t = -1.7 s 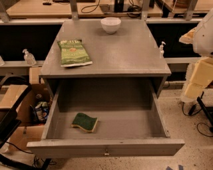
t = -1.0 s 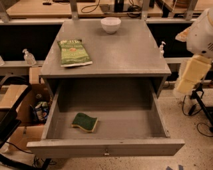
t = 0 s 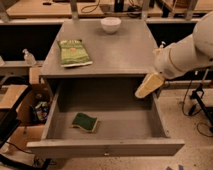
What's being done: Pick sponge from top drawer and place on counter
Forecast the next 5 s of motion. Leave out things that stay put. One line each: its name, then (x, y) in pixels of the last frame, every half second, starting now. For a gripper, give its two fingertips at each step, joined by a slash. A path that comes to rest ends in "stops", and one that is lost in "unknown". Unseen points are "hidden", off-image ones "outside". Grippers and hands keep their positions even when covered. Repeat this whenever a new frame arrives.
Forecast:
robot gripper: (137, 96)/(154, 52) (132, 93)/(154, 49) (120, 100)/(142, 57) (99, 116)/(117, 74) (87, 123)/(103, 82) (82, 125)/(98, 85) (83, 126)/(98, 88) (83, 129)/(97, 94) (82, 134)/(95, 100) (81, 138)/(91, 107) (81, 133)/(89, 113)

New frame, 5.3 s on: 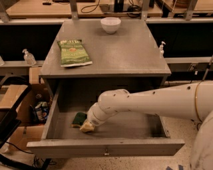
green and yellow sponge: (84, 122) (84, 122) (86, 121) (94, 107) (104, 94) (116, 72) (127, 51) (130, 50) (135, 46) (138, 44) (137, 45)
robot gripper: (82, 130)/(89, 115) (82, 129)/(88, 116) (84, 128)/(90, 115) (92, 116)/(98, 100) (102, 103)/(108, 86) (114, 79)/(120, 65) (123, 56)/(130, 46) (125, 55)/(131, 45) (130, 50)/(135, 41) (132, 47)/(137, 39) (131, 47)/(136, 40)

